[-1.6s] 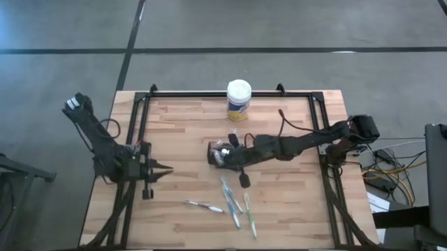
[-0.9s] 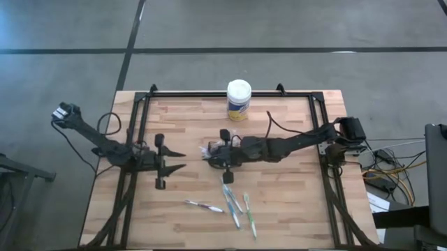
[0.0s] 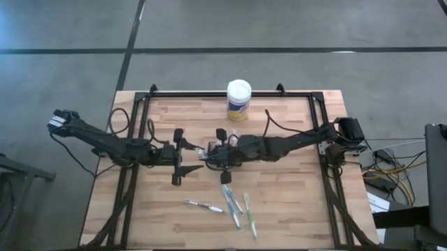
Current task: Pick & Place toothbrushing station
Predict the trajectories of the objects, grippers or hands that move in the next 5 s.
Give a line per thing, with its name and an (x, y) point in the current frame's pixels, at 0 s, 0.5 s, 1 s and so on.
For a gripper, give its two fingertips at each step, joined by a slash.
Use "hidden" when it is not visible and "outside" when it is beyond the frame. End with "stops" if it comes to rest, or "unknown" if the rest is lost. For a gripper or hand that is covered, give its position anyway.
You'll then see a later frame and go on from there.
white and lilac toothbrush: (205, 155) (205, 156) (202, 156) (187, 153) (178, 151) (178, 146) (180, 143) (193, 147) (211, 149) (215, 149) (217, 149)
robot's left gripper: (202, 148)/(202, 164) (206, 149)/(206, 161) (207, 158)/(206, 159) (187, 151)/(187, 152) (178, 150)/(178, 152) (179, 143)/(180, 144) (182, 144)/(182, 145) (195, 148)/(195, 149) (214, 148)/(214, 149) (219, 149)/(219, 150) (220, 148)/(220, 152)
robot's right gripper: (200, 159)/(200, 159) (200, 160)/(200, 159) (200, 163)/(200, 161) (215, 165)/(214, 153) (265, 159)/(265, 157) (281, 159)/(281, 159) (283, 160)/(283, 160) (280, 161)/(280, 161) stops

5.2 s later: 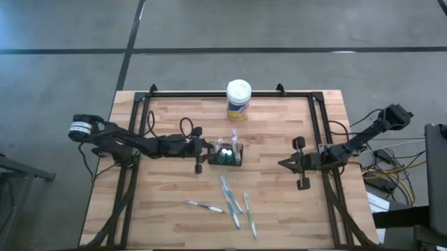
robot's left gripper: (219, 147)/(220, 153) (216, 142)/(217, 156) (188, 141)/(187, 144) (175, 144)/(175, 144) (174, 146)/(174, 146) (175, 146)/(175, 147) (175, 144)/(175, 144) (175, 144)/(175, 145) (176, 148)/(176, 148) (176, 153)/(176, 153) (176, 153)/(176, 153)
robot's right gripper: (278, 163)/(278, 163) (278, 163)/(278, 163) (278, 163)/(278, 163) (278, 164)/(278, 163) (278, 163)/(278, 163) (275, 166)/(275, 165) (272, 168)/(272, 168) (266, 172)/(266, 172) (255, 179)/(255, 179) (249, 190)/(249, 190) (250, 193)/(250, 193)

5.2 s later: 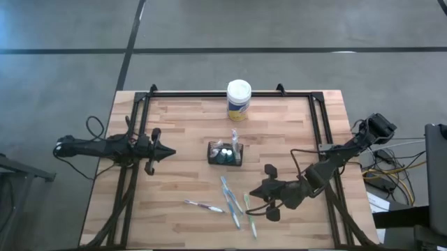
green and white toothbrush: (250, 216) (250, 216) (250, 216) (250, 214) (249, 207) (249, 201) (257, 183) (268, 166) (279, 156) (267, 152) (246, 152)
robot's right gripper: (250, 195)/(250, 194) (255, 198)/(256, 197) (251, 210)/(257, 200) (248, 213)/(254, 203) (250, 211)/(254, 203) (250, 201)/(251, 201) (249, 184)/(249, 183) (275, 160)/(275, 160) (282, 155)/(282, 155) (274, 151)/(274, 151) (247, 150)/(247, 150)

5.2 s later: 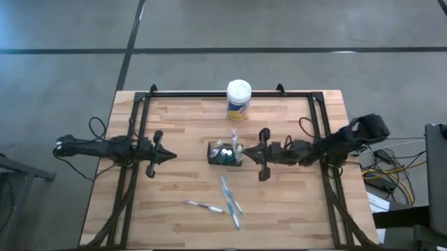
green and white toothbrush: (239, 152) (233, 150) (230, 150) stops
robot's left gripper: (177, 157)/(177, 157) (177, 157)/(177, 157) (177, 157)/(177, 157) (177, 157)/(177, 158) (177, 158)/(177, 158) (177, 158)/(177, 159) (176, 158)/(176, 158) (175, 157)/(175, 157) (190, 166)/(190, 171) (201, 192)/(197, 203) (202, 202)/(197, 214)
robot's right gripper: (242, 151)/(242, 151) (237, 148)/(237, 148) (234, 149)/(234, 149) (233, 151)/(233, 151) (234, 154)/(234, 151) (265, 148)/(265, 143) (275, 148)/(275, 148) (275, 151)/(275, 151) stops

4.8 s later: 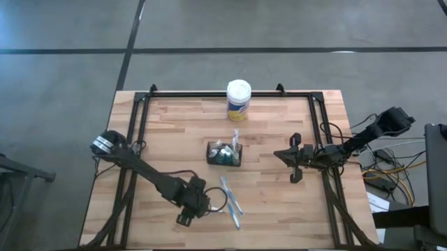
purple and white toothbrush: (205, 206) (205, 206) (204, 207) (195, 187) (185, 165) (185, 149) (193, 149) (200, 155) (204, 158) stops
robot's left gripper: (202, 200)/(198, 212) (202, 202)/(198, 212) (200, 206)/(200, 207) (192, 188)/(192, 188) (180, 163)/(180, 163) (179, 143)/(179, 143) (189, 145)/(189, 145) (196, 151)/(196, 151) (200, 154)/(200, 154) stops
robot's right gripper: (274, 153)/(274, 153) (273, 153)/(273, 153) (273, 153)/(273, 153) (273, 153)/(273, 153) (273, 153)/(273, 153) (273, 153)/(273, 153) (264, 156)/(264, 156) (242, 154)/(242, 150) (220, 152)/(223, 142) (206, 162)/(208, 152) (206, 164)/(206, 156)

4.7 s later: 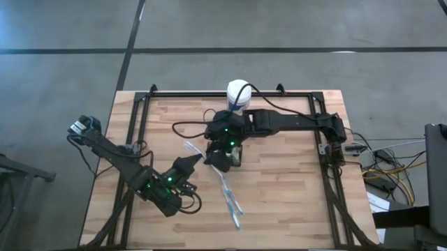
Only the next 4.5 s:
purple and white toothbrush: (204, 158) (204, 158) (205, 159) (214, 155) (237, 149) (256, 148) (262, 146) (263, 141) (244, 146) (225, 150)
robot's left gripper: (200, 154)/(200, 154) (201, 154)/(201, 154) (201, 155)/(201, 155) (188, 163)/(188, 166) (171, 164)/(171, 167) (167, 165)/(167, 165) (167, 149)/(167, 149) (175, 150)/(175, 150) (175, 153)/(175, 153) (186, 149)/(185, 154)
robot's right gripper: (205, 163)/(206, 154) (206, 163)/(206, 158) (207, 161)/(207, 161) (213, 155)/(213, 154) (237, 151)/(237, 151) (254, 150)/(254, 149) (258, 148)/(258, 147) (265, 140)/(265, 140) (261, 145)/(261, 144) (226, 154)/(226, 154)

